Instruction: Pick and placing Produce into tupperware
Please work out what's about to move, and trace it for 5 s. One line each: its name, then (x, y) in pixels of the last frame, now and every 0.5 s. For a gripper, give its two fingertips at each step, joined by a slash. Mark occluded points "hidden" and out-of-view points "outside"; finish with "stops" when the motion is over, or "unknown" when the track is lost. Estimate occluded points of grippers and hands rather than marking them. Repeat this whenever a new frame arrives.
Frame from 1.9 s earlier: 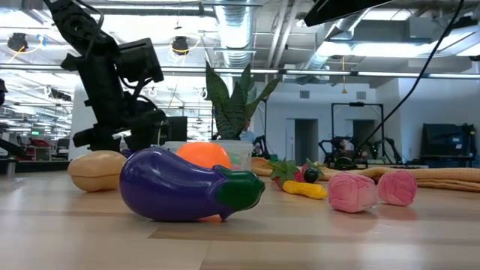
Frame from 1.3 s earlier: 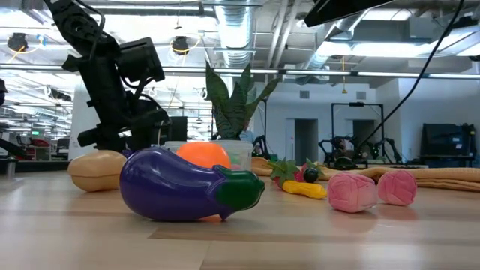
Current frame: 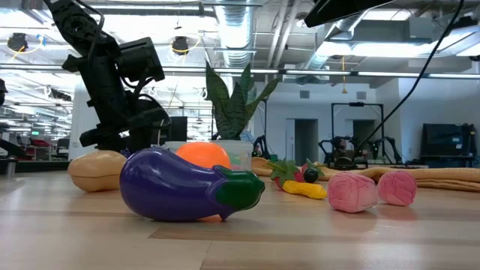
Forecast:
purple toy grapes: (129, 160) (130, 159) (141, 144) (168, 100) (188, 81) (196, 95) (203, 108) (207, 125) (211, 138) (214, 146) hidden
robot's left gripper: (134, 173)/(147, 170) (135, 172)/(147, 170) (151, 157)/(162, 154) (186, 105)/(195, 96) (207, 81)/(212, 71) (217, 76)/(219, 67) (227, 109)/(229, 108) (232, 128)/(233, 130) (233, 127)/(233, 131) (233, 125)/(234, 131) (223, 80)/(219, 78)
robot's right gripper: (319, 18)/(308, 23) (319, 18)/(309, 23) (320, 20)/(309, 24) (322, 35)/(312, 39) (319, 30)/(308, 33) (318, 29)/(308, 33) (320, 30)/(309, 33) (320, 30)/(309, 33) (320, 30)/(309, 33) (320, 30)/(309, 33) (318, 51)/(310, 52)

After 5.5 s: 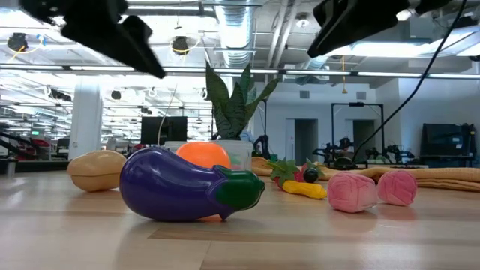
robot's left gripper: (163, 76)/(146, 71) (104, 89)/(87, 97) (94, 87)/(86, 104) (102, 75)/(99, 92) (106, 77)/(106, 93) (105, 79)/(105, 95) (105, 81)/(104, 96) stops
robot's right gripper: (319, 52)/(311, 55) (340, 127)/(336, 124) (328, 114)/(329, 114) (307, 120)/(311, 122) (279, 118)/(282, 121) (290, 130)/(303, 135) (298, 147)/(313, 148) (301, 154)/(315, 155) (301, 155)/(314, 156) (303, 160)/(317, 160) (305, 171)/(318, 170)

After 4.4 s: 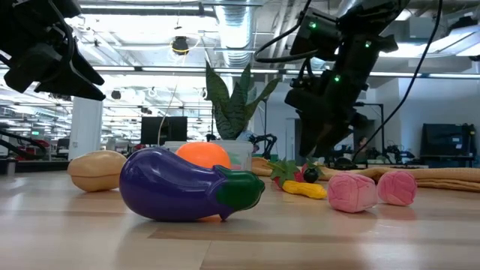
red toy strawberry: (309, 172) (313, 173) (312, 173) (311, 173) (310, 173) (309, 173) (308, 173) (308, 173) (308, 173) (297, 154) (277, 127)
robot's right gripper: (302, 156)/(315, 157) (306, 169)/(319, 168) (305, 173)/(318, 171) (308, 173)/(316, 172) (307, 173)/(317, 172) (306, 173)/(314, 172) (306, 172)/(314, 171) (306, 171)/(313, 170) (305, 171)/(312, 170) (292, 150)/(298, 150) (272, 123)/(278, 125)

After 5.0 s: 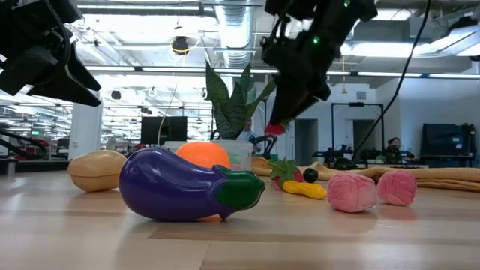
red toy strawberry: (277, 127) (257, 106) (244, 98) (236, 115) (233, 132) (232, 146) (231, 159) (230, 165) stops
robot's left gripper: (100, 88)/(97, 104) (100, 88)/(97, 104) (100, 88)/(97, 104) (100, 88)/(98, 104) (99, 90)/(96, 105) (99, 90)/(96, 105) (102, 91)/(98, 105) (119, 82)/(98, 87) (116, 116)/(122, 87) (110, 138)/(127, 115) (103, 168)/(120, 143)
robot's right gripper: (272, 123)/(278, 125) (254, 101)/(260, 104) (241, 93)/(248, 97) (232, 109)/(238, 113) (230, 126)/(237, 129) (226, 141)/(234, 144) (224, 104)/(233, 111) (290, 89)/(291, 84) (338, 89)/(344, 78) (353, 77)/(361, 64) (368, 81)/(377, 69)

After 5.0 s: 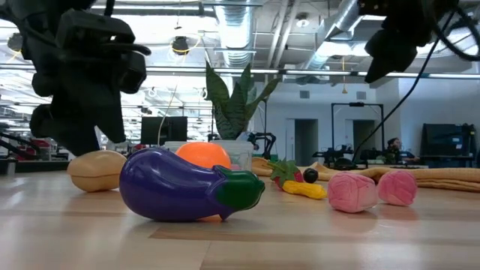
tan toy potato: (98, 171) (98, 171) (97, 171) (96, 170) (96, 170) (96, 170) (102, 152) (155, 110) (199, 104) (225, 114) (236, 128)
robot's left gripper: (103, 168)/(120, 143) (101, 192)/(115, 180) (108, 181)/(118, 179) (102, 181)/(110, 182) (103, 181)/(109, 181) (104, 181)/(108, 181) (110, 162)/(113, 163) (173, 106)/(176, 103) (201, 112)/(203, 115) (233, 107)/(235, 108) (241, 134)/(241, 138)
robot's right gripper: (368, 81)/(377, 69) (374, 72)/(382, 62) (373, 71)/(381, 61) (373, 71)/(381, 61) (373, 71)/(381, 61) (373, 71)/(381, 61) (373, 71)/(381, 62) (372, 71)/(380, 62) (376, 83)/(385, 72) (378, 88)/(386, 77) (379, 87)/(387, 76)

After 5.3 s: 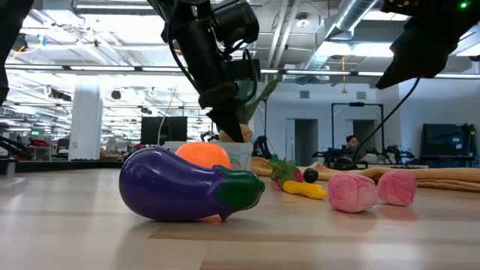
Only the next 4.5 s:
robot's left gripper: (240, 139)/(241, 143) (234, 143)/(234, 151) (220, 131)/(217, 139) (222, 98)/(213, 104) (166, 16)/(160, 17) (98, 18)/(90, 18) (82, 32)/(74, 34) stops
robot's right gripper: (379, 87)/(386, 76) (379, 87)/(386, 76) (379, 87)/(386, 77) (379, 88)/(386, 77) (381, 104)/(388, 93) (349, 118)/(348, 105) (328, 149)/(326, 141) (317, 159)/(316, 156) (315, 163)/(314, 162) (311, 166)/(312, 165)

